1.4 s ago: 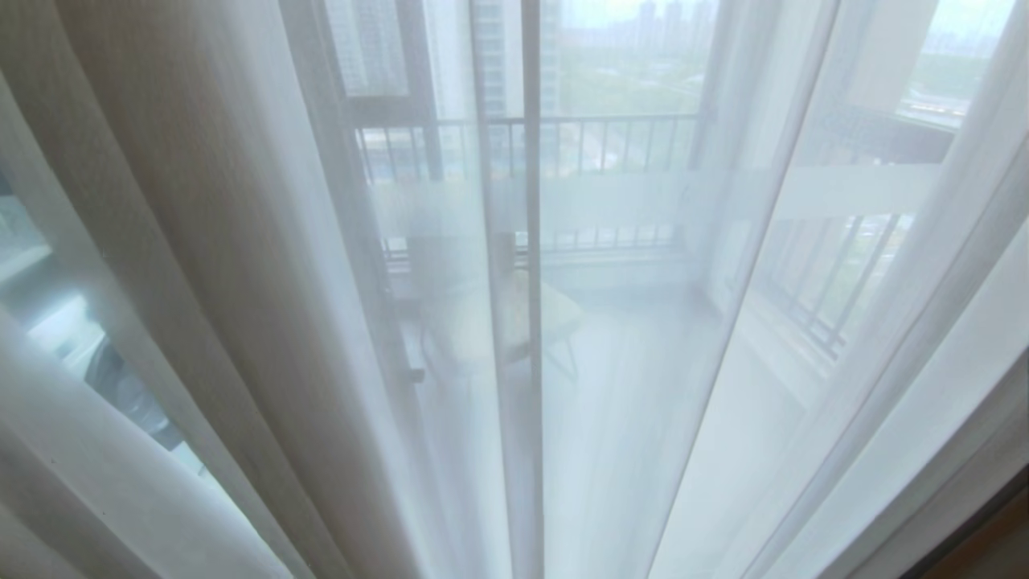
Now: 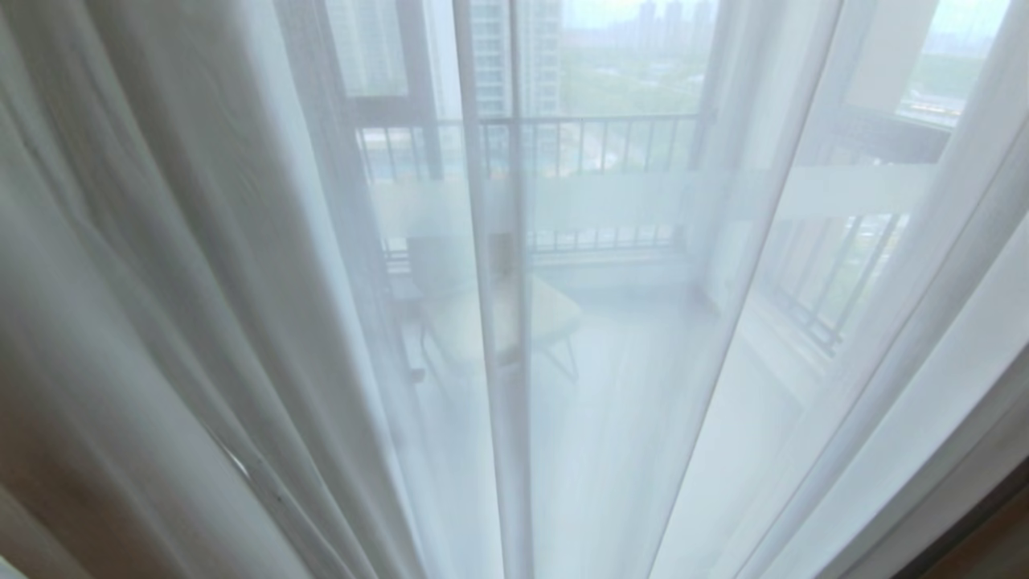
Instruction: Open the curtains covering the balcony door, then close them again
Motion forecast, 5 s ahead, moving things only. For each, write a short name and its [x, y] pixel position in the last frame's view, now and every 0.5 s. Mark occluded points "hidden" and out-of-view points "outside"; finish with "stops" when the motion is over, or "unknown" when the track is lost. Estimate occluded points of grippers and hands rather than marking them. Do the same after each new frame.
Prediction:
robot's left gripper: outside outside outside outside outside outside outside outside outside [31, 74] [20, 114]

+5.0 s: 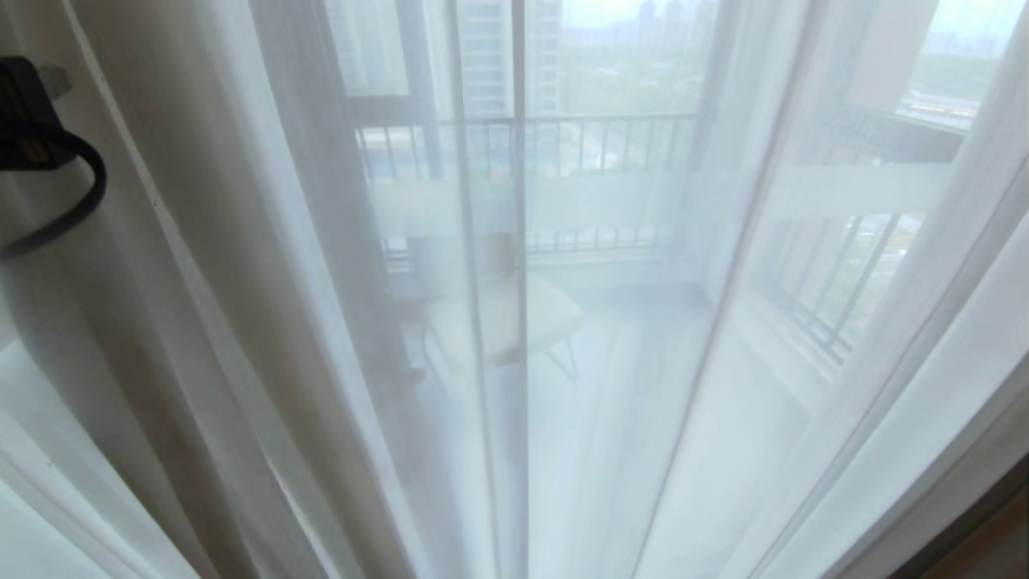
robot's left gripper: [20, 114] [3, 125] outside outside outside outside outside outside outside stops

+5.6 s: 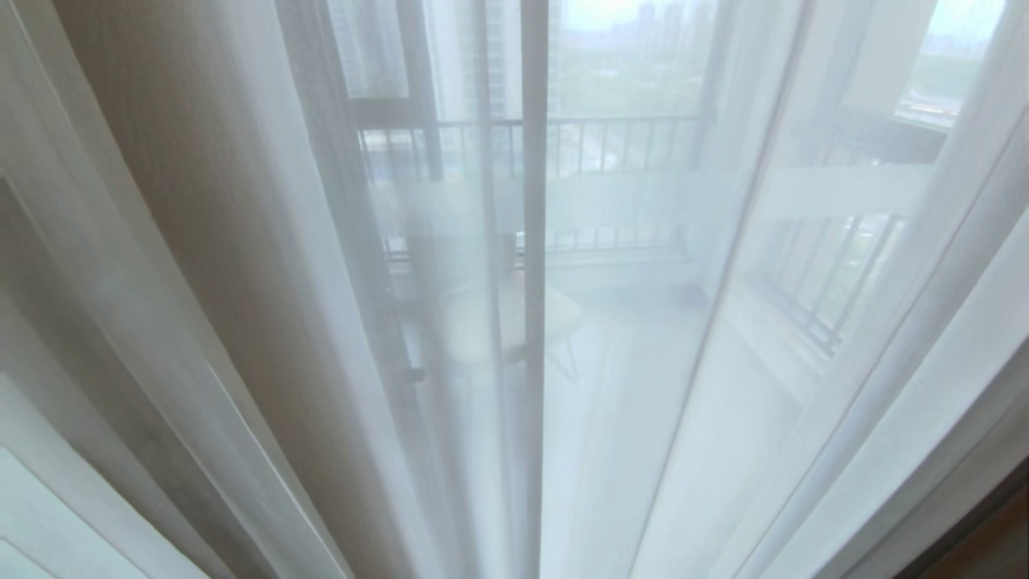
white sheer curtain: [511, 286] [513, 287] [514, 288] [514, 288] [521, 285] [528, 283] [535, 281] [543, 278] [560, 278] [578, 277] [582, 277]
brown curtain: hidden hidden hidden hidden [29, 547] [36, 534] [46, 517] [56, 500] [67, 474] [78, 448] [80, 442]

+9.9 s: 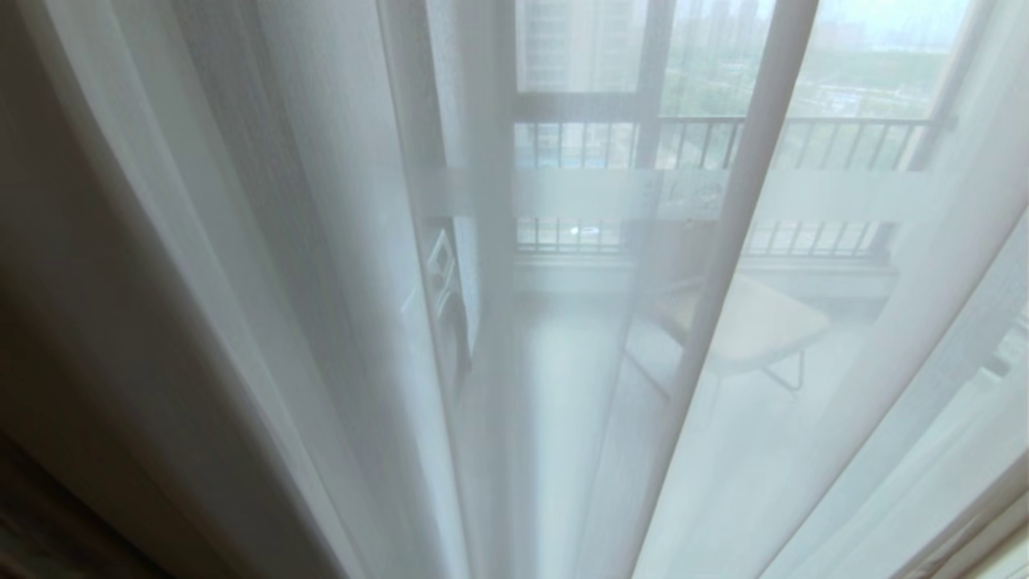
white sheer curtain: [582, 277] [582, 277] [582, 277] [575, 276] [567, 274] [566, 272] [592, 270] [607, 272] [613, 272] [618, 272] [624, 273]
brown curtain: [80, 442] [80, 442] [80, 442] [78, 452] [79, 459] [91, 443] [109, 384] [121, 368] [127, 361] [130, 356] [134, 350]
robot's left gripper: outside outside outside outside outside outside outside [38, 87] [71, 84] [98, 93] [124, 93]

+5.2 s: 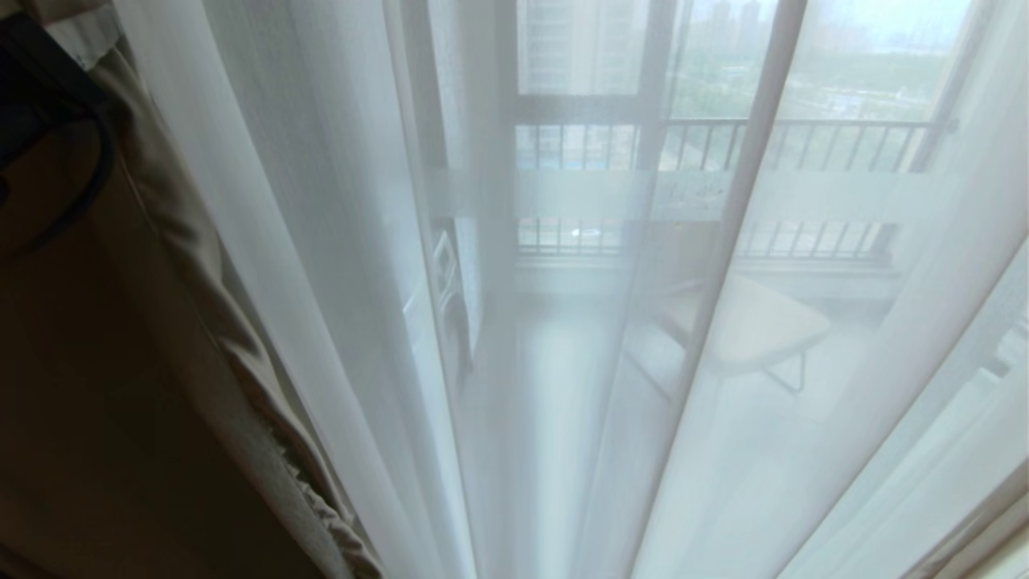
white sheer curtain: [627, 273] [636, 275] [647, 275] [645, 273] [624, 273] [621, 275] [626, 274] [651, 275] [728, 284] [810, 297] [846, 306]
brown curtain: [135, 347] [140, 341] [148, 335] [147, 337] [124, 349] [121, 345] [127, 347] [148, 340] [215, 303] [296, 285] [334, 280]
robot's left gripper: [133, 94] [165, 108] [189, 110] [183, 101] [105, 79] [82, 75] [53, 81] outside outside outside outside

